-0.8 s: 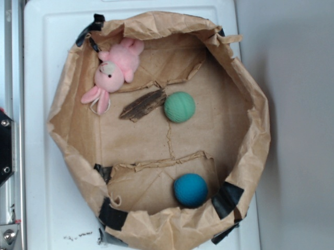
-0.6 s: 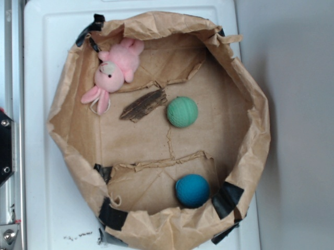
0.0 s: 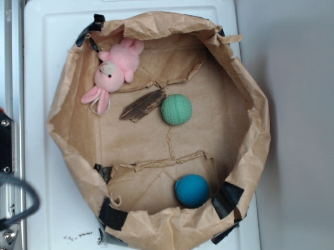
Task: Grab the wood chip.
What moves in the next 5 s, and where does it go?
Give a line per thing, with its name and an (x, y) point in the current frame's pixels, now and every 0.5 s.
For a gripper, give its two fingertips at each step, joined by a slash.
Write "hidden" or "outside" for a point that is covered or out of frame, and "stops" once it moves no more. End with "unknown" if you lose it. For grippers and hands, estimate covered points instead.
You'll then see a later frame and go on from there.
brown wood chip: (144, 105) (144, 105) (144, 105) (144, 105) (144, 105) (144, 105) (144, 105) (142, 104) (138, 110) hidden hidden
green ball: (176, 109) (179, 110) (179, 110) (180, 110) (180, 110) (180, 110) (180, 110) (178, 110) (178, 112) (171, 116) (157, 118)
blue ball: (192, 191) (192, 191) (192, 191) (192, 191) (192, 191) (192, 191) (192, 191) (192, 191) (193, 187) (192, 179) (188, 173)
black robot gripper: outside outside (50, 99)/(47, 141) (71, 96)/(68, 136) (108, 91)/(102, 127) (144, 86)/(137, 119) (157, 87)/(149, 120) (162, 88)/(158, 122) (162, 89)/(161, 128) (149, 92)/(147, 132) (130, 94)/(127, 130)

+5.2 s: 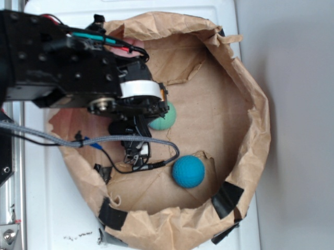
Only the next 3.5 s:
brown wood chip: hidden (122, 108) hidden (125, 127) hidden hidden hidden hidden
green ball: (161, 115) (159, 111) hidden (164, 108) (164, 108) (163, 109) (161, 115) hidden
black robot gripper: (129, 93)/(126, 130) (141, 91)/(139, 127) (161, 91)/(156, 127) (152, 90)/(141, 121) (138, 96)/(130, 130) (124, 102)/(121, 140) (120, 105)/(117, 139) (129, 103)/(127, 121)

